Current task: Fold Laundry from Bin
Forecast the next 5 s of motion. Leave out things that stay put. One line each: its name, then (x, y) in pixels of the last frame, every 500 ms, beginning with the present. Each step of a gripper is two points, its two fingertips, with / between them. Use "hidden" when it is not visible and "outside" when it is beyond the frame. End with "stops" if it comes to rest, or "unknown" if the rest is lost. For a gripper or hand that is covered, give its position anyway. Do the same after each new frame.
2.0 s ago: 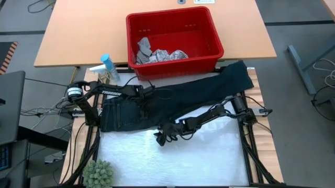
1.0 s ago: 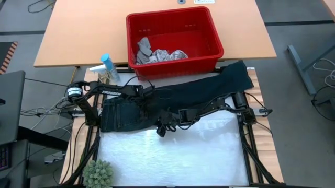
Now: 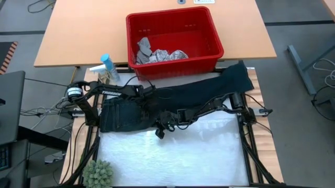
dark blue jeans: (175, 101) (177, 108) (180, 114) (181, 117) (181, 117) (181, 117) (181, 117) (180, 118) (180, 121) stops
robot's left gripper: (152, 106)/(152, 113) (152, 106)/(152, 113) (153, 105)/(152, 111) (153, 99)/(153, 106) (156, 107)/(155, 114) (154, 110)/(154, 117) (155, 111)/(154, 118) (156, 116)/(155, 122) (156, 115)/(155, 122) (158, 118)/(157, 123) (157, 125)/(155, 129)
robot's right gripper: (152, 127)/(152, 127) (159, 142)/(159, 142) (164, 147)/(164, 147) (167, 146)/(167, 145) (168, 150)/(170, 146) (161, 149)/(164, 142) (159, 143)/(162, 137) (160, 142)/(161, 142) (163, 153)/(163, 151) (164, 151)/(166, 144) (164, 151)/(166, 145)

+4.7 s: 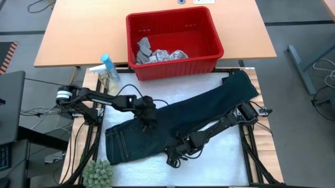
robot's left gripper: (157, 124)/(156, 128) (157, 125)/(156, 129) (157, 124)/(156, 128) (154, 124)/(153, 128) (158, 114)/(157, 118) (163, 120)/(163, 124) (159, 127)/(159, 131) (154, 128)/(154, 132) stops
robot's right gripper: (165, 153)/(168, 147) (162, 152)/(164, 145) (162, 152)/(162, 151) (171, 158)/(171, 156) (183, 171)/(184, 166) (193, 153)/(193, 149) (206, 126)/(207, 122) (199, 134)/(199, 130) (188, 149)/(187, 142) (179, 147)/(179, 140) (178, 145)/(178, 139)

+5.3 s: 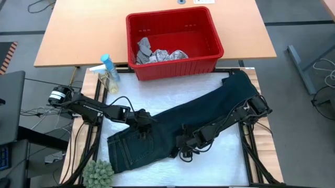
robot's right gripper: (178, 143)/(177, 137) (180, 139)/(180, 138) (184, 145)/(184, 145) (176, 145)/(175, 137) (176, 148)/(174, 142) (176, 145)/(176, 144) (174, 145)/(174, 145) (174, 146)/(174, 139) stops

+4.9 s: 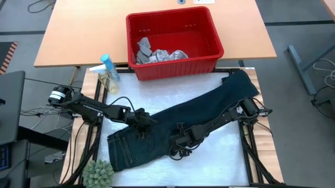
robot's left gripper: (150, 126)/(151, 130) (149, 128)/(149, 132) (149, 132)/(149, 132) (149, 132)/(149, 132) (148, 132)/(148, 132) (141, 133)/(141, 133) (140, 135)/(140, 135) (145, 126)/(145, 132) (142, 130)/(143, 135) (140, 142)/(140, 142) (136, 142)/(136, 142)
robot's right gripper: (177, 140)/(176, 139) (178, 139)/(178, 139) (182, 144)/(182, 144) (190, 150)/(190, 150) (192, 150)/(191, 146) (192, 152)/(192, 147) (188, 147)/(188, 141) (181, 136)/(182, 131) (166, 125)/(166, 122) (167, 122)/(167, 122) (167, 111)/(167, 111)

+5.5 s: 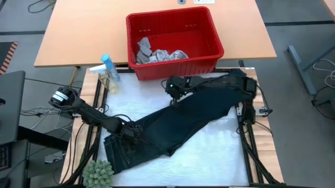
dark blue jeans: (177, 124) (177, 122) (179, 118) (181, 113) (180, 110) stops
robot's left gripper: (134, 141)/(134, 141) (140, 145)/(140, 145) (134, 149)/(134, 149) (132, 139)/(132, 139) (121, 122)/(121, 122) (144, 114)/(145, 114) (155, 101)/(157, 104) (158, 102)/(160, 105) (158, 102)/(160, 105) (158, 102)/(160, 105) (160, 99)/(162, 102)
robot's right gripper: (170, 95)/(171, 95) (189, 104)/(189, 104) (199, 103)/(199, 103) (202, 100)/(203, 100) (202, 102)/(202, 102) (207, 101)/(208, 99) (224, 110)/(227, 103) (230, 116)/(231, 109) (229, 118)/(230, 111) (229, 112)/(230, 110) (223, 107)/(224, 107)

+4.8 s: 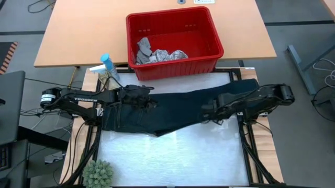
robot's left gripper: (158, 102)/(160, 105) (161, 94)/(163, 97) (161, 93)/(163, 96) (161, 93)/(162, 95) (161, 94)/(162, 97) (161, 94)/(162, 97) (161, 94)/(162, 96) (161, 94)/(162, 96) (161, 93)/(162, 95) (173, 103)/(173, 104) (192, 108)/(192, 108)
robot's right gripper: (224, 109)/(225, 109) (225, 97)/(229, 96) (220, 108)/(229, 109) (217, 110)/(224, 115) (217, 113)/(225, 117) (219, 117)/(225, 111) (224, 117)/(228, 110) (226, 112)/(228, 106) (222, 112)/(224, 106) (223, 111)/(223, 110) (221, 110)/(221, 110)

